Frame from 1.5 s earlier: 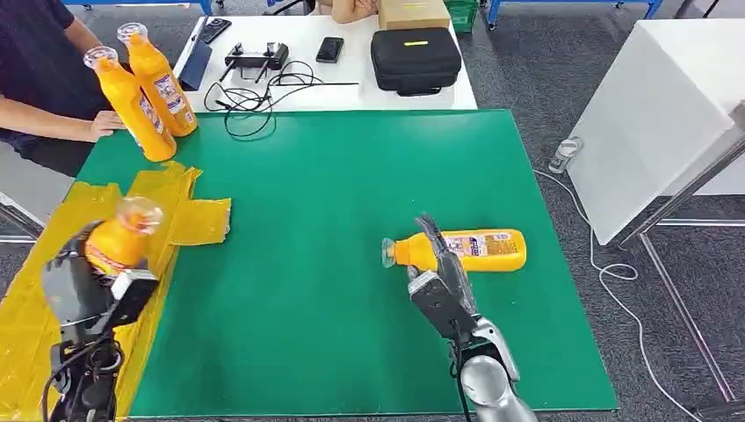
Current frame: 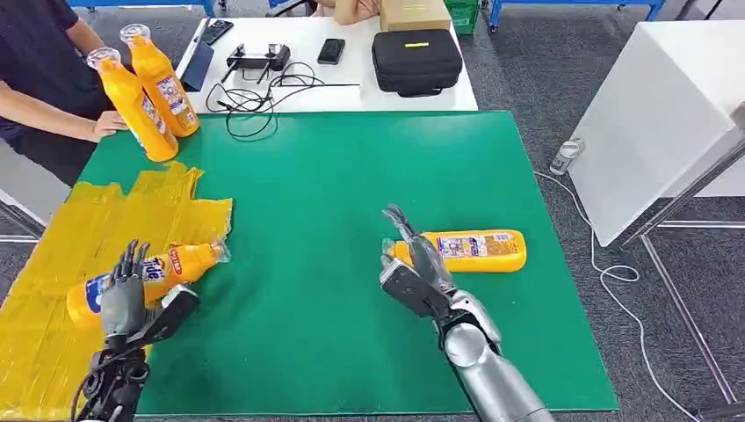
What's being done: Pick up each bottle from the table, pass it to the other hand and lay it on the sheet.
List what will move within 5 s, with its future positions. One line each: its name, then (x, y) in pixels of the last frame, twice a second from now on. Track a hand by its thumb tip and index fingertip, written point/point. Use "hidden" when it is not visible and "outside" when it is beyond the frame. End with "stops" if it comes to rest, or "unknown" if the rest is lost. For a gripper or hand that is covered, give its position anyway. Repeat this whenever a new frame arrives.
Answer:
orange detergent bottle: (142, 280) (142, 278) (142, 276) (148, 221) (62, 165) (64, 130) (92, 100) (104, 86) stops
orange detergent bottle: (458, 251) (458, 251) (458, 251) (458, 251) (458, 245) (462, 245) (467, 246) (398, 218) (291, 175) (235, 171) (200, 208)
left robot hand: (163, 298)/(147, 242) (134, 277)/(115, 223) (105, 255)/(83, 204) (102, 249)/(81, 199) (92, 247)/(72, 200) (90, 247)/(72, 200) (91, 247)/(76, 200) (133, 241)/(130, 196) (200, 232)/(205, 190) (240, 230)/(217, 185) (225, 241)/(201, 186)
right robot hand: (385, 258)/(387, 210) (418, 275)/(419, 223) (450, 293)/(452, 236) (456, 266)/(462, 211) (462, 261)/(462, 218) (473, 262)/(474, 225) (486, 263)/(489, 230) (429, 244)/(429, 206) (335, 217)/(331, 171) (283, 217)/(286, 173) (255, 255)/(256, 208)
human hand: (122, 114)/(129, 126) (125, 172)/(123, 187) (128, 230)/(118, 248) (134, 198)/(124, 213) (55, 164)/(79, 193) (65, 142)/(91, 170) (104, 122)/(121, 143) (118, 114)/(130, 130) stops

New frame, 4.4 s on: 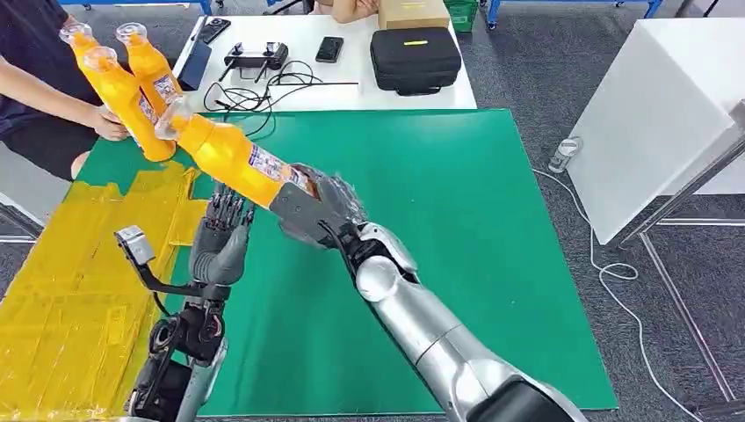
orange detergent bottle: (242, 163) (207, 201) (177, 232) (168, 237) (171, 240) (168, 230) (150, 240) (137, 250) (145, 250) (179, 268) (201, 277)
left robot hand: (243, 227)/(220, 185) (228, 238)/(204, 186) (214, 249)/(191, 189) (205, 255)/(187, 202) (208, 258)/(190, 212) (207, 238)/(150, 220) (185, 248)/(140, 217) (169, 259)/(139, 214) (178, 260)/(151, 216) (208, 281)/(190, 236) (228, 294)/(211, 238)
right robot hand: (289, 210)/(292, 166) (261, 247)/(262, 201) (237, 278)/(235, 231) (232, 283)/(222, 234) (233, 286)/(218, 235) (254, 289)/(252, 241) (277, 275)/(279, 228) (292, 263)/(293, 216) (288, 263)/(286, 215) (280, 268)/(274, 218) (274, 271)/(267, 222)

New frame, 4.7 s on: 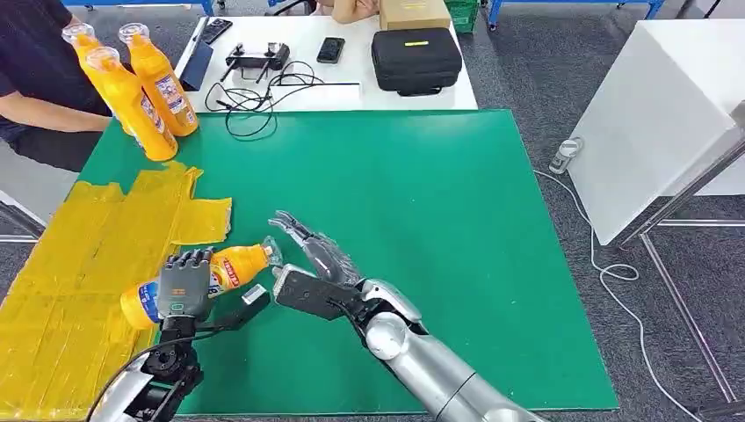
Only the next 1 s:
orange detergent bottle: (198, 281) (204, 274) (211, 262)
left robot hand: (223, 294)/(211, 249) (231, 294)/(212, 231) (232, 290)/(201, 237)

